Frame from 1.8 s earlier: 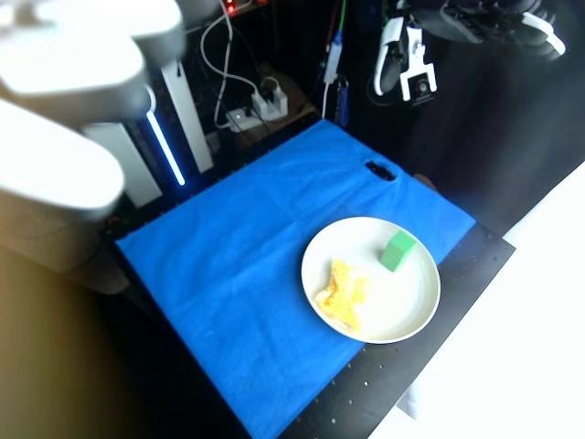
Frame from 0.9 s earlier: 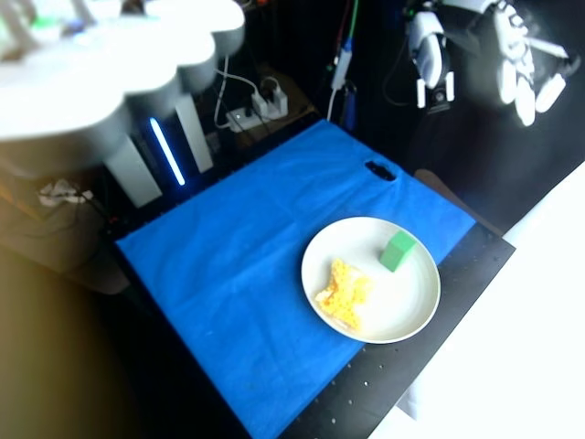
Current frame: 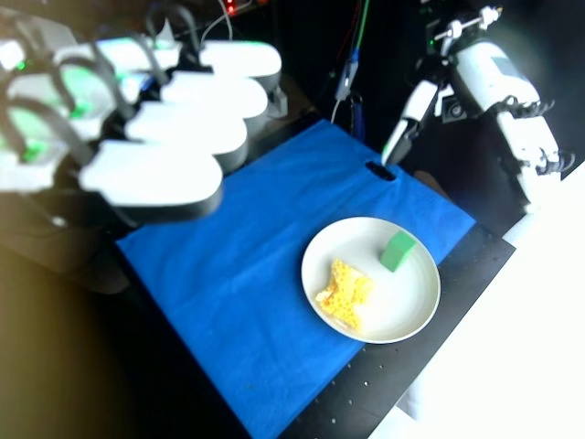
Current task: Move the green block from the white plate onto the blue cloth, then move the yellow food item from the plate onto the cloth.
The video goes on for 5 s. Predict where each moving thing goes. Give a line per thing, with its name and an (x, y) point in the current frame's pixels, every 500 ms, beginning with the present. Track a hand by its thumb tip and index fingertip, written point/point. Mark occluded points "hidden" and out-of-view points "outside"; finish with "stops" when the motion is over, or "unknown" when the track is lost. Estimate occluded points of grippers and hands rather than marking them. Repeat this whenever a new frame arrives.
green block: (398, 251) (398, 251) (398, 251) (398, 251) (394, 248) (388, 242) (389, 236) (390, 219) (363, 196) (337, 171) hidden
left robot hand: (114, 78)/(277, 66) (128, 90)/(288, 73) (142, 102)/(299, 88) (151, 105)/(303, 88) (162, 109)/(308, 92) (165, 110)/(309, 93) (167, 109)/(310, 90) (174, 108)/(315, 88) (184, 116)/(320, 97) (192, 122)/(327, 102) (193, 123)/(327, 101)
right robot hand: (387, 165)/(532, 209) (377, 182)/(508, 238) (371, 202)/(470, 259) (352, 213)/(444, 278) (356, 224)/(410, 273) (367, 232)/(388, 256) (373, 232)/(385, 246) (374, 212)/(386, 225) (347, 184)/(357, 200) (315, 157)/(326, 176) (302, 157)/(311, 176)

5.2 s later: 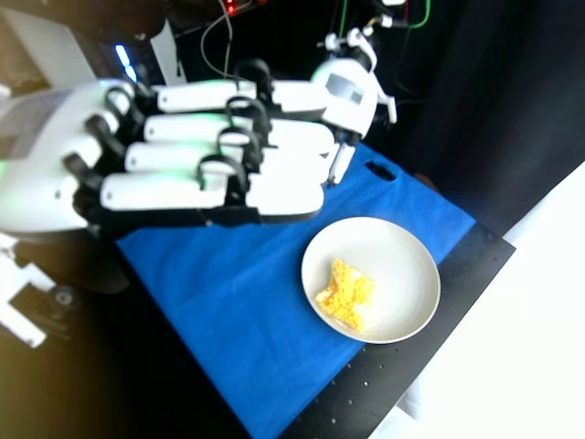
green block: hidden (320, 183) (341, 194) hidden (341, 194) stops
left robot hand: (192, 123)/(326, 101) (197, 130)/(328, 108) (215, 133)/(338, 103) (315, 174)/(423, 155) (338, 212)/(441, 207) (349, 235)/(445, 230) (349, 256)/(437, 256) (343, 281)/(429, 294) (343, 289)/(427, 309) (346, 290)/(417, 311) (346, 293)/(400, 316)
right robot hand: (297, 160)/(305, 178) (302, 168)/(311, 186) (306, 174)/(316, 198) (302, 155)/(334, 187) (335, 161)/(369, 194) (368, 151)/(462, 174) (387, 133)/(524, 132) (393, 119)/(548, 88) (385, 109)/(554, 56) (377, 105)/(549, 43) (374, 104)/(545, 42)

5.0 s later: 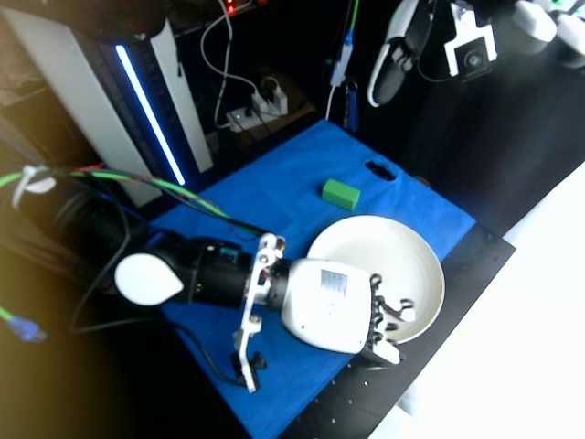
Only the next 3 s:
yellow food item: hidden hidden hidden hidden (298, 252) (270, 250) (253, 251)
white plate: (375, 280) (371, 278) (366, 276) stops
left robot hand: (346, 293)/(400, 316) (342, 289)/(387, 307) (338, 285)/(373, 298) (322, 268)/(355, 277) (297, 241)/(335, 248) (262, 233)/(296, 239) (247, 235)/(279, 241)
right robot hand: (374, 104)/(545, 42) (375, 104)/(549, 42) (375, 104)/(552, 42) (376, 110)/(545, 59) (377, 121)/(530, 88) (373, 124)/(523, 101) (372, 124)/(522, 102)

